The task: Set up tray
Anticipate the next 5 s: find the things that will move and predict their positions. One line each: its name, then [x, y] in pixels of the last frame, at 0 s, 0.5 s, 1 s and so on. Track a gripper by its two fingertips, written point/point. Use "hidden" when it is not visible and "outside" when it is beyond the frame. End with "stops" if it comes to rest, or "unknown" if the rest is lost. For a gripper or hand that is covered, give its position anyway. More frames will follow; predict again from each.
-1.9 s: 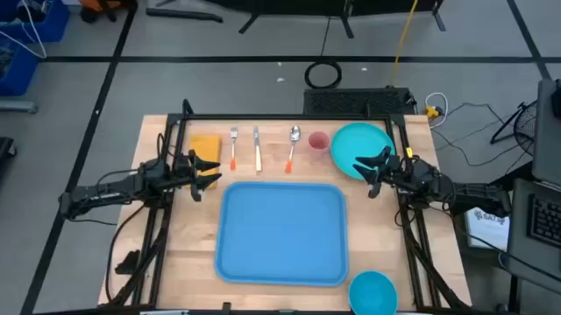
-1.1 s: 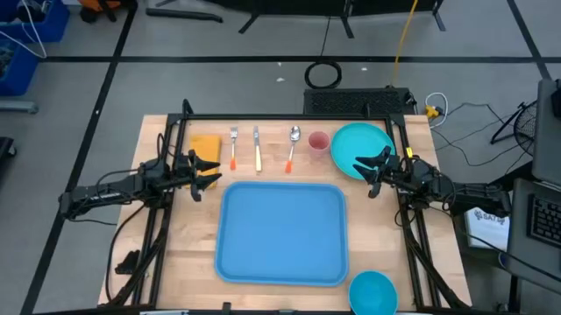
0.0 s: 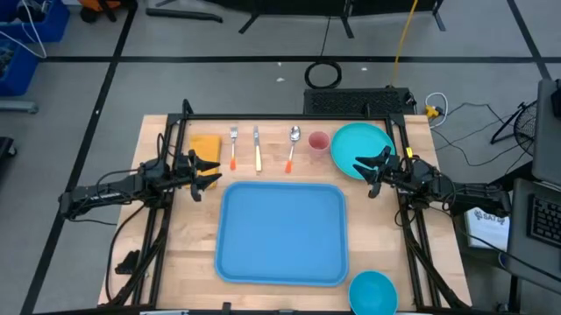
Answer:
robot's right gripper: [353, 165]/[355, 159] [353, 165]/[355, 159] [353, 165]/[355, 159] [353, 165]/[355, 159] [353, 165]/[355, 159] [353, 165]/[355, 159] [354, 164]/[356, 159] [357, 158]/[359, 153] [350, 132]/[355, 128] [338, 123]/[343, 119] [327, 136]/[335, 130]

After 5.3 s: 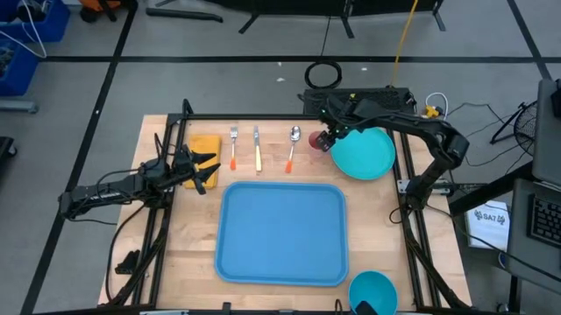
pink cup: [319, 144] [318, 144] [316, 144] [297, 165] [316, 199] [327, 199] [331, 197] stops
robot's right gripper: [325, 139]/[334, 132] [318, 145]/[326, 139] [320, 136]/[320, 136] [305, 154]/[305, 154] [321, 189]/[321, 189] [332, 189]/[332, 189] [335, 186]/[335, 186] [336, 188]/[336, 188] [332, 188]/[333, 187] [335, 188]/[338, 184] [335, 180]/[338, 176]

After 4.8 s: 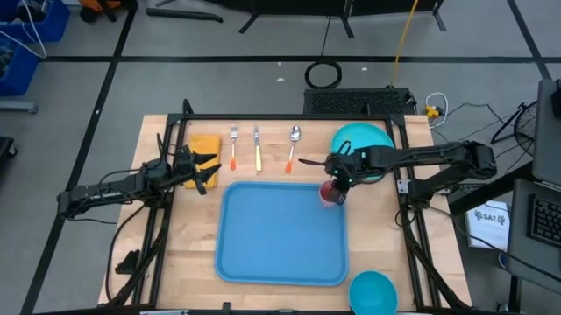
teal plate: [363, 151] [363, 151] [363, 151] [363, 151] [363, 151] [363, 151] [363, 151] [350, 154] [342, 145] [331, 140] [318, 168]
robot's right gripper: [334, 186]/[337, 182] [345, 145]/[349, 142] [380, 144]/[385, 143] [388, 155]/[399, 153] [391, 156]/[402, 154] [390, 159]/[399, 158] [384, 164]/[393, 163] [378, 153]/[379, 153] [373, 142]/[373, 142] [359, 126]/[359, 126] [333, 145]/[333, 145]

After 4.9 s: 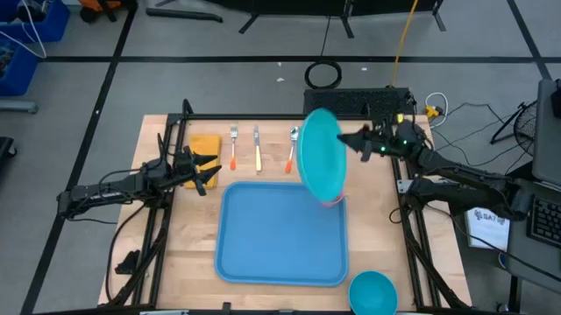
teal plate: [322, 156] [303, 218] [292, 243] [295, 246] [302, 243] [305, 244] stops
robot's right gripper: [337, 135]/[337, 135] [318, 180]/[318, 180] [302, 210]/[302, 210] [311, 209]/[311, 209] [321, 210]/[321, 210] [324, 214]/[324, 214] [325, 215]/[326, 215] [329, 217]/[332, 213] [336, 263]/[336, 258] [372, 277]/[376, 274] [376, 286]/[378, 285]

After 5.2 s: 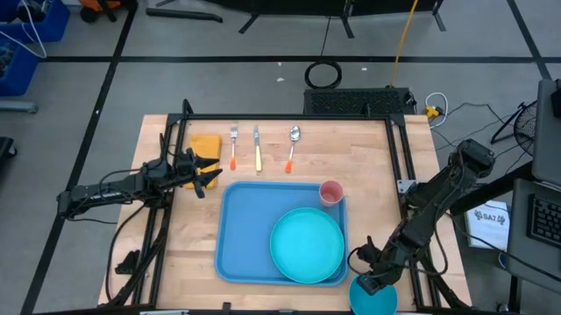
blue bowl: [373, 294] [374, 288] [375, 282] [374, 269] [367, 254] [367, 256] [366, 265] [371, 262] [372, 261] [370, 258] [357, 255]
robot's right gripper: [372, 292]/[372, 292] [372, 285]/[372, 285] [366, 268]/[366, 268] [364, 254]/[364, 254] [354, 239]/[354, 239] [350, 260]/[350, 259] [346, 253]/[349, 248] [375, 242]/[380, 238] [380, 240]/[385, 236] [382, 247]/[386, 244] [379, 252]/[379, 252]

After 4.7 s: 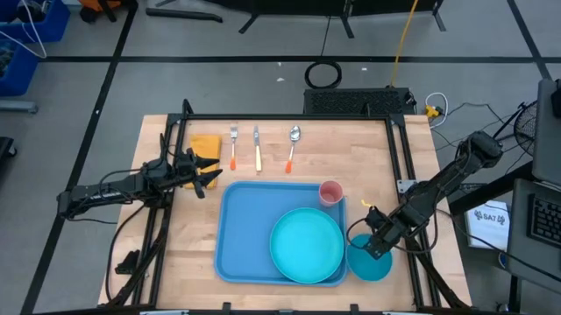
blue bowl: [369, 257] [349, 253] [329, 249] [317, 249] [311, 250] stops
robot's left gripper: [220, 161]/[223, 170] [220, 161]/[223, 170] [220, 161]/[223, 170] [220, 161]/[222, 170] [220, 161]/[222, 170] [220, 161]/[222, 170] [220, 161]/[222, 170] [220, 161]/[223, 170] [220, 161]/[223, 170] [219, 160]/[222, 169] [201, 153]/[209, 158]
robot's right gripper: [380, 244]/[381, 244] [370, 256]/[370, 256] [330, 233]/[330, 233] [318, 228]/[318, 228] [316, 230]/[316, 230] [314, 229]/[315, 227] [311, 225]/[312, 220] [327, 200]/[328, 195] [349, 180]/[350, 176] [344, 174]/[345, 171] [344, 168]/[345, 165]

